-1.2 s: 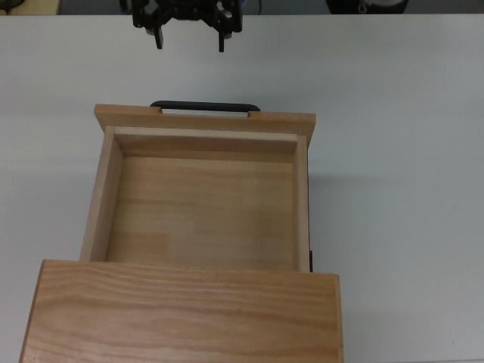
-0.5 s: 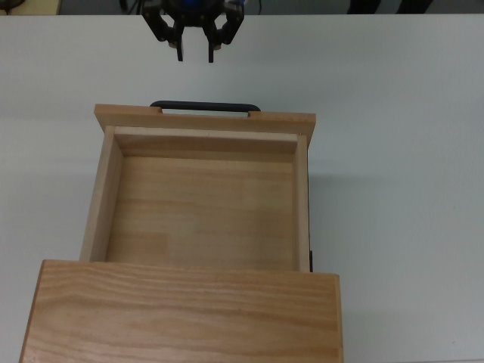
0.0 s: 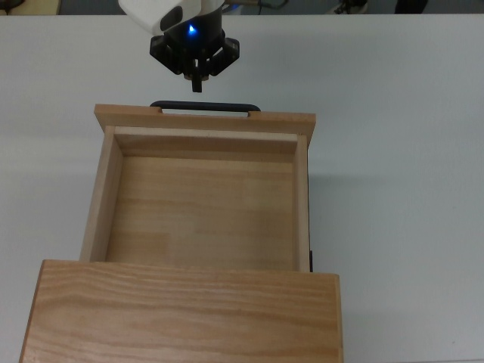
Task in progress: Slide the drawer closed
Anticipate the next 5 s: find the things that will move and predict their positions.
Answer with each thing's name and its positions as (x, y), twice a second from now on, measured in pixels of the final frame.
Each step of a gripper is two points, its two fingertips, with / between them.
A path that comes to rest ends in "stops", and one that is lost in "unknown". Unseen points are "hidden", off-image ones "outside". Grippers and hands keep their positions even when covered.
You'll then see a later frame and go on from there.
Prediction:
wooden drawer with black handle: (203, 194) (201, 211) (197, 246) (192, 306) (188, 349) stops
gripper: (198, 90)/(198, 90) (195, 123)/(195, 123) (180, 173)/(180, 173) (180, 241)/(181, 241) (178, 281)/(179, 281) (178, 280)/(178, 280) (179, 242)/(179, 242) (177, 125)/(178, 125) (170, 64)/(181, 64) (150, 63)/(193, 62) (144, 57)/(200, 55)

